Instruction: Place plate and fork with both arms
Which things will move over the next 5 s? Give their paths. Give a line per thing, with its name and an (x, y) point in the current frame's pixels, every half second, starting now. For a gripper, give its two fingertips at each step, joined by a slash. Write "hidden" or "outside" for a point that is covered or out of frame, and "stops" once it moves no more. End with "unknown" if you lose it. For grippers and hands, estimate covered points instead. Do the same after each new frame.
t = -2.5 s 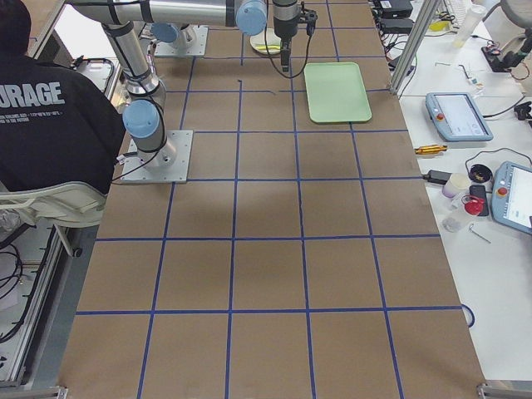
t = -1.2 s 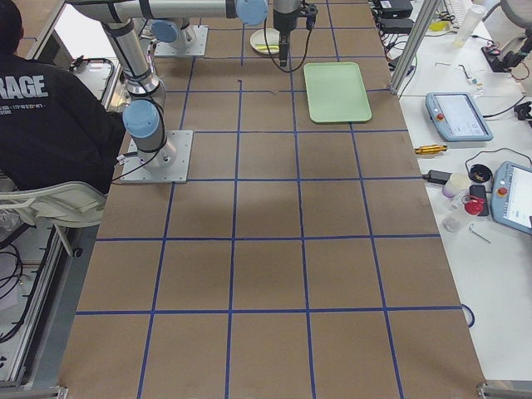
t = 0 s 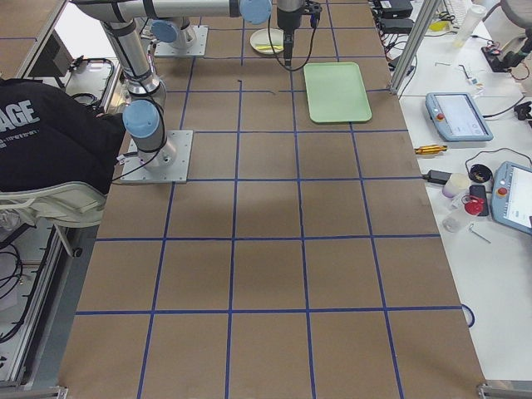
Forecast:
white round plate: (269, 42) (269, 42) (269, 42) (269, 42) (272, 42) (290, 47) (308, 51) (319, 64) (328, 82) (330, 87) (330, 87)
yellow plastic fork: (270, 47) (270, 47) (270, 47) (270, 47) (273, 48) (290, 52) (308, 57) (319, 70) (328, 88) (330, 93) (330, 94)
pale green spoon: (267, 43) (267, 43) (267, 43) (267, 43) (269, 44) (287, 48) (304, 53) (316, 66) (324, 84) (326, 88) (326, 89)
robot's left gripper: outside/(279, 6) outside/(278, 8) (274, 14)/(274, 23) (273, 29)/(273, 37) (273, 34)/(273, 36) (279, 35)/(279, 36) (302, 40)/(302, 40) (328, 64)/(328, 64) (331, 78)/(331, 78) (330, 61)/(330, 65) (311, 21)/(310, 30)

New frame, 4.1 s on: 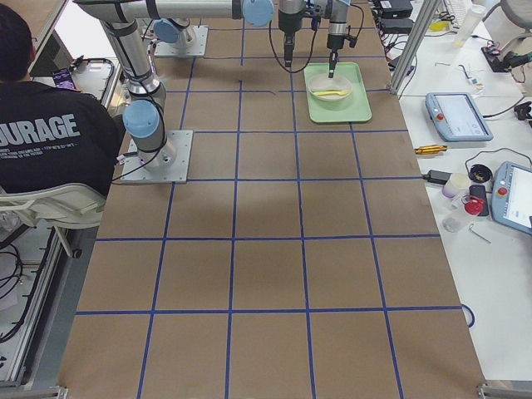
robot's left gripper: (332, 77)/(332, 77) (327, 53)/(327, 58) (305, 11)/(306, 21) outside/(292, 3) outside/(289, 4) outside/(288, 5) stops
robot's right gripper: (290, 50)/(288, 67) (289, 51)/(288, 67) (289, 51)/(288, 67) (288, 53)/(287, 69) (301, 57)/(301, 73) (332, 79)/(333, 93) (333, 91)/(333, 100) (329, 91)/(329, 95) (328, 91)/(328, 94) (326, 92)/(326, 96) (325, 94)/(325, 98)

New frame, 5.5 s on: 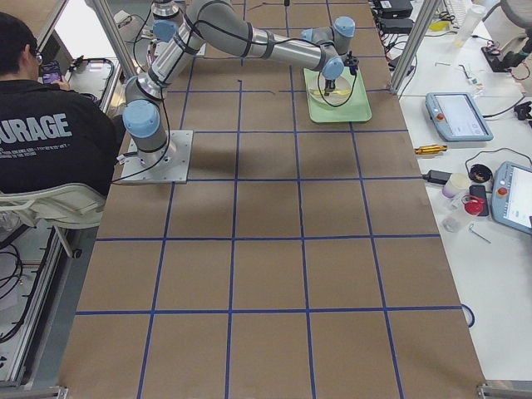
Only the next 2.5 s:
yellow plastic fork: (330, 94) (336, 93) (337, 101) (335, 111) stops
robot's right gripper: (326, 93)/(326, 96) (333, 90)/(333, 93) (332, 106)/(332, 109) (330, 106)/(331, 114) (324, 79)/(327, 93) (308, 49)/(310, 64)

